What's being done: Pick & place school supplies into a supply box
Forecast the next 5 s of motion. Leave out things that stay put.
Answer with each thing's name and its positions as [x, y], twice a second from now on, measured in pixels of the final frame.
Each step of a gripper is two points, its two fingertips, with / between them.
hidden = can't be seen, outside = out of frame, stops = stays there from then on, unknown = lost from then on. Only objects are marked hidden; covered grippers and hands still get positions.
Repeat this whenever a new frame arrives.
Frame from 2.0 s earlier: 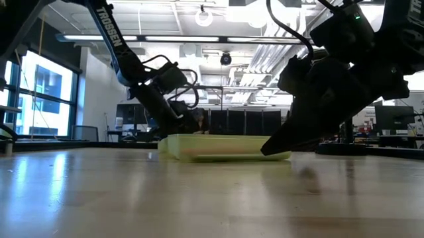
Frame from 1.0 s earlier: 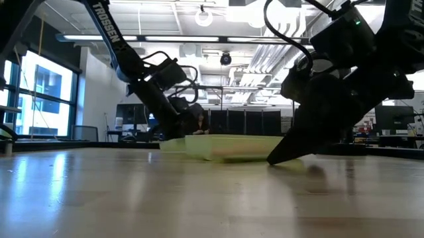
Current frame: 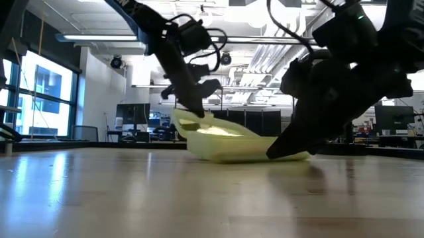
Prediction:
yellow-green plastic supply box with hinged lid: [240, 139] [240, 134] [241, 129] [242, 126] [243, 127] [244, 127] [245, 127] [245, 129] [244, 135] [242, 140] [241, 144]
robot's left gripper: [205, 117]/[205, 117] [217, 104]/[217, 104] [224, 92]/[225, 92] [248, 82]/[249, 82] [249, 90]/[249, 90] [247, 93]/[247, 93] [247, 94]/[251, 92] [257, 57]/[257, 57] [240, 47]/[240, 47] [224, 96]/[224, 96] [221, 139]/[221, 139]
robot's right gripper: [265, 157]/[265, 157] [265, 156]/[265, 156] [265, 157]/[265, 157] [264, 156]/[264, 156] [272, 142]/[272, 142] [278, 36]/[278, 36] [264, 70]/[264, 70] [267, 103]/[267, 103] [272, 130]/[272, 130] [268, 134]/[268, 134] [265, 130]/[265, 130]

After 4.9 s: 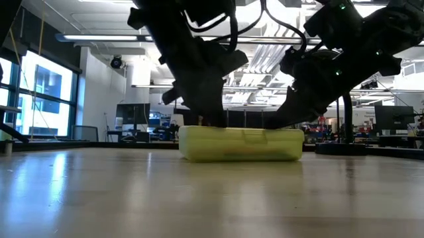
robot's left gripper: [220, 134]/[221, 134] [251, 95]/[252, 94] [264, 135]/[264, 135] [256, 134]/[257, 134] [231, 147]/[232, 147] [238, 147]/[239, 147] [237, 147]/[237, 147] [236, 147]/[238, 147] [212, 77]/[214, 77] [141, 4]/[142, 3] outside
robot's right gripper: [266, 132]/[266, 132] [264, 129]/[264, 129] [263, 128]/[263, 128] [261, 125]/[261, 125] [263, 115]/[263, 115] [253, 119]/[253, 119] [261, 135]/[261, 135] [263, 136]/[263, 136] [263, 120]/[263, 120] [308, 21]/[308, 21] [362, 4]/[362, 4]

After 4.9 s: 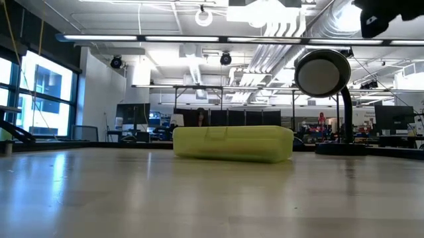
robot's left gripper: outside outside outside [84, 20]/[80, 17] [85, 36]/[82, 34] [87, 42]/[84, 40] stops
robot's right gripper: [354, 1]/[354, 1] outside outside outside [353, 4]/[353, 4] outside [365, 11]/[365, 12] [360, 34]/[360, 34] stops

